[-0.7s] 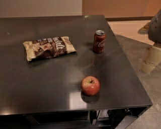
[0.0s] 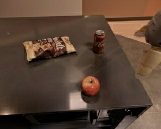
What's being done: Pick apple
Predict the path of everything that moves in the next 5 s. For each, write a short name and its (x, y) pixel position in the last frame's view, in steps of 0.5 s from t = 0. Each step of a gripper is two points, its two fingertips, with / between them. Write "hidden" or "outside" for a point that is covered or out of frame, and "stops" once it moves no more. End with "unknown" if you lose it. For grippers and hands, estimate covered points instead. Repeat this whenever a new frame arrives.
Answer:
red apple: (90, 86) (90, 86) (90, 86) (90, 86) (90, 86) (90, 86) (90, 86) (90, 86) (90, 84) (90, 80) (92, 73)
robot gripper: (135, 35)/(139, 77) (125, 42)/(131, 85) (115, 50)/(124, 93) (107, 55)/(115, 98) (99, 60)/(108, 102) (92, 64)/(101, 106) (87, 66)/(97, 109) (86, 71)/(95, 106) (86, 73)/(92, 99) (86, 72)/(91, 91) (87, 64)/(92, 84)

